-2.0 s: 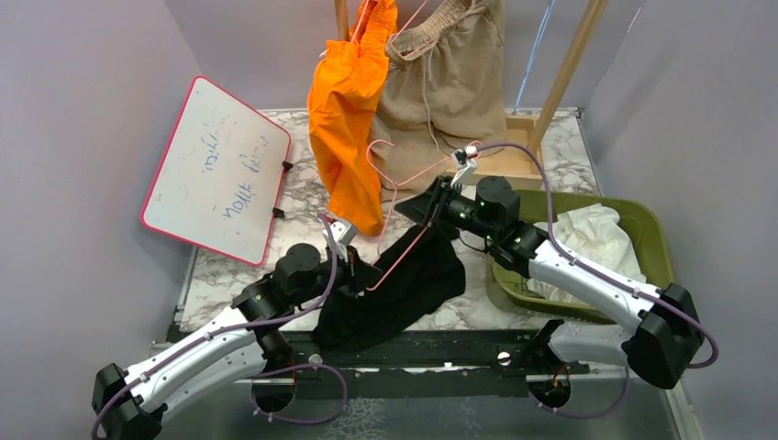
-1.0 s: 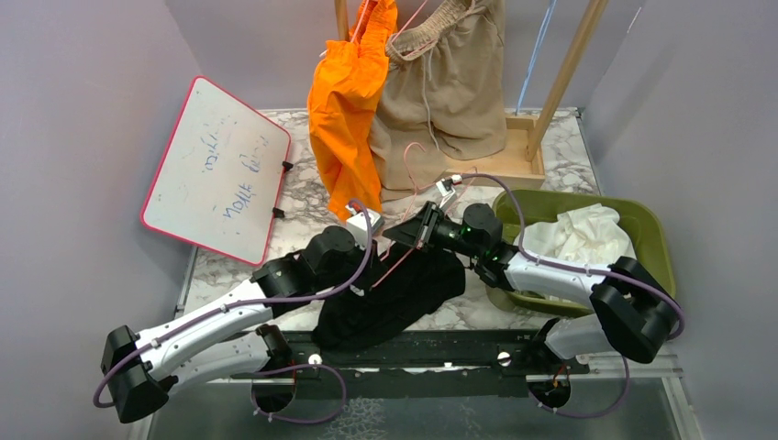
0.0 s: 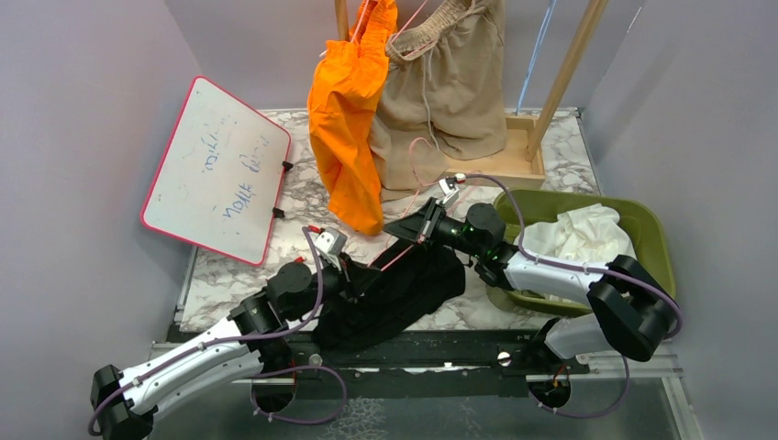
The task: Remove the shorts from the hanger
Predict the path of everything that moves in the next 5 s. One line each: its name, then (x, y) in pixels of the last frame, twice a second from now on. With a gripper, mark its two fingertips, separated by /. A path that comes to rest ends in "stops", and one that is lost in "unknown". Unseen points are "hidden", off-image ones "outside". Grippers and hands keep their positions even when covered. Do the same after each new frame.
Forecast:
pink wire hanger: (421, 204) (411, 187) (427, 146) (451, 107) (476, 68) (501, 29) (499, 30) (501, 32) (498, 41) stops
robot's left gripper: (378, 268)/(379, 268) (371, 257)/(371, 257) (390, 212)/(390, 212) (425, 157)/(426, 157) (465, 114)/(465, 114) (472, 91)/(472, 91) (471, 106)/(482, 110) (433, 130)/(467, 144) (348, 204)/(385, 216) (300, 222)/(339, 223) (263, 233)/(299, 223)
robot's right gripper: (383, 228)/(383, 228) (383, 231)/(389, 234) (437, 231)/(456, 227) (465, 252)/(487, 250) (466, 258)/(489, 256) (466, 258)/(488, 256) (464, 257)/(486, 255) (464, 256)/(485, 255) (435, 269)/(454, 261) (393, 280)/(423, 274) (371, 265)/(407, 272)

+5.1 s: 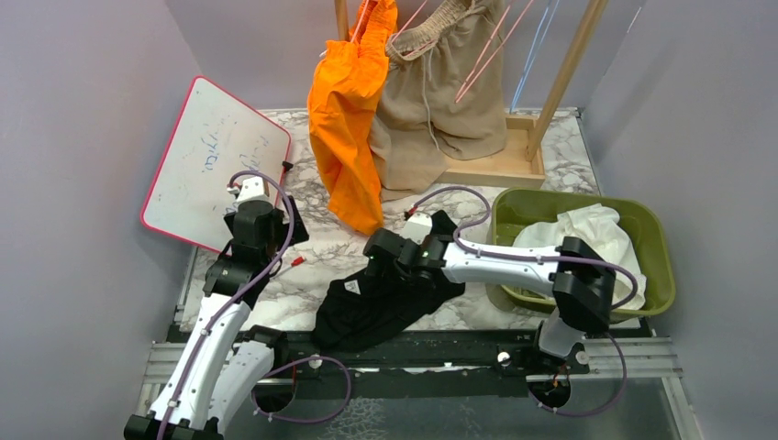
black shorts: (391, 284) (388, 286) (386, 290) (384, 295) (381, 297) (379, 300) (380, 299) (413, 268) (465, 229) (515, 203) (537, 210)
robot's right gripper: (373, 267)/(408, 275) (378, 274)/(411, 280) (389, 276)/(391, 276) (373, 283)/(375, 281) (376, 290)/(402, 267) (363, 296)/(392, 277) (380, 282)/(385, 279) (404, 252)/(409, 249) (472, 213)/(479, 212) (535, 176)/(544, 177) (550, 194)/(558, 195)

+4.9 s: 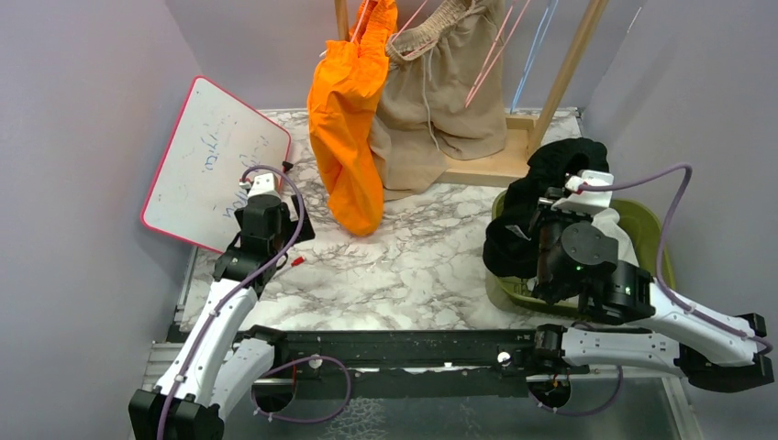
black shorts: (539, 208) (532, 219) (575, 219) (581, 237) (576, 247) stops
robot's left gripper: (270, 228)/(306, 220) (270, 228)/(306, 219) (272, 229)/(308, 221) (280, 230)/(315, 224) (285, 230)/(320, 225) (286, 229)/(321, 224) (286, 227)/(321, 223) (282, 226)/(318, 221) (276, 223)/(312, 217) (276, 224)/(312, 219) (267, 224)/(305, 217)
robot's right gripper: (550, 187)/(559, 189) (553, 196)/(561, 198) (600, 194)/(606, 198) (603, 227)/(608, 232) (595, 261)/(599, 267) (598, 238)/(614, 272) (606, 208)/(623, 237) (591, 219)/(608, 245) (551, 173)/(567, 187) (457, 215)/(471, 217) (396, 185)/(421, 178)

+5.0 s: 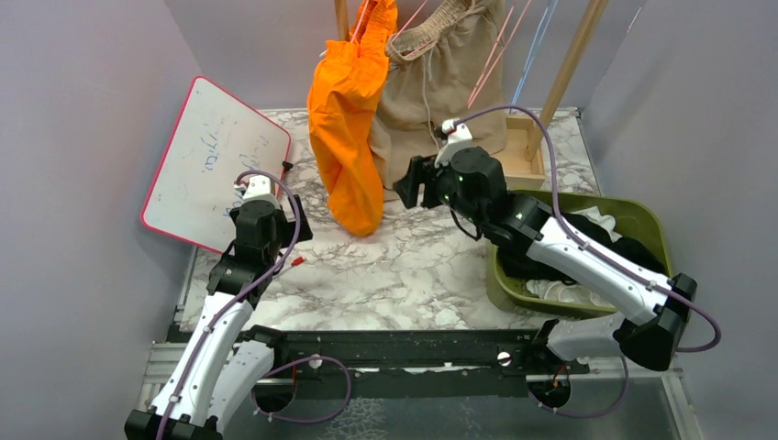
beige drawstring shorts: (438, 95) (438, 95) (438, 95) (437, 95) (436, 96) (436, 99) (435, 112) (433, 117) (430, 123) (427, 146) (434, 186)
pink wire hanger: (428, 17) (428, 17) (428, 17) (427, 17) (427, 17) (433, 17) (441, 25) (427, 43) (413, 61) (406, 115) (408, 183)
robot's right gripper: (395, 183)/(420, 176) (375, 114)/(412, 109) (387, 70)/(414, 73) (388, 42)/(411, 51) (388, 39)/(400, 44) (396, 44)/(397, 45) (410, 51)/(412, 52) (421, 81)/(422, 81) (415, 97)/(415, 97) (417, 162)/(417, 162) (431, 230)/(431, 230)

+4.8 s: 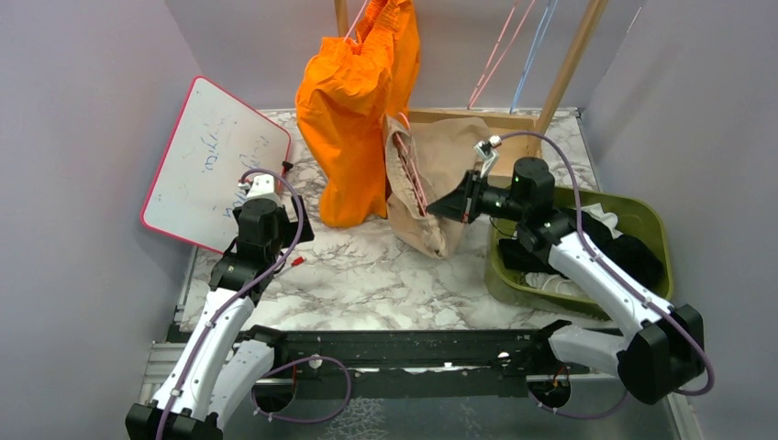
beige drawstring shorts: (434, 180) (433, 194) (432, 194) (432, 194) (432, 194) (436, 201) (419, 184) (412, 206) (406, 224) stops
pink wire hanger: (408, 165) (407, 209) (405, 208) (404, 208) (404, 208) (410, 211) (395, 192) (403, 220) (409, 243) (406, 247) (402, 249)
robot's left gripper: (269, 225)/(306, 219) (332, 222)/(358, 223) (393, 243)/(416, 245) (402, 226)/(416, 222) (417, 228)/(421, 226) (423, 234)/(424, 234) (395, 220)/(395, 220) (386, 228)/(386, 228) (401, 266)/(401, 266) (402, 272)/(402, 273) (398, 272)/(398, 272)
robot's right gripper: (427, 209)/(427, 208) (427, 247)/(427, 247) (422, 244)/(422, 244) (421, 244)/(421, 244) (421, 245)/(421, 245) (426, 236)/(432, 235) (449, 217)/(465, 212) (449, 224)/(464, 215) (439, 230)/(453, 214) (439, 242)/(450, 210) (431, 226)/(432, 219)

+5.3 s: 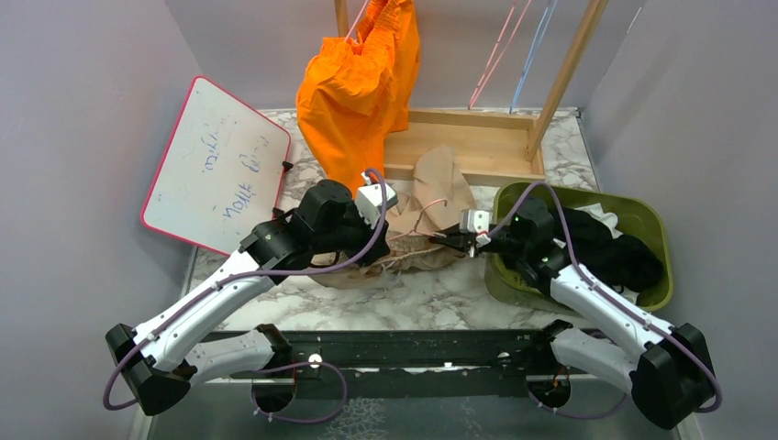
beige drawstring shorts: (402, 231) (402, 242) (395, 251) (390, 253) (390, 254) (392, 252) (393, 250) (395, 251) (396, 252) stops
pink wire hanger: (399, 237) (401, 241) (391, 238) (381, 238) (380, 237) (381, 233) (385, 223) (388, 223) (389, 226) (392, 228) (396, 228)
robot's left gripper: (382, 241)/(390, 250) (394, 251)/(394, 251) (370, 249)/(370, 249) (365, 246)/(365, 246) (365, 247)/(365, 247) (365, 247)/(365, 247) (363, 246)/(363, 246) (361, 248)/(361, 248) (362, 248)/(362, 248) (373, 248)/(373, 248) (385, 250)/(385, 250)
robot's right gripper: (430, 237)/(430, 236) (434, 249)/(434, 246) (437, 229)/(449, 216) (408, 241)/(424, 232) (415, 220)/(427, 217) (415, 223)/(422, 221) (451, 200)/(451, 200) (457, 202)/(458, 202) (443, 229)/(446, 229) (438, 232)/(452, 231) (404, 242)/(413, 239)

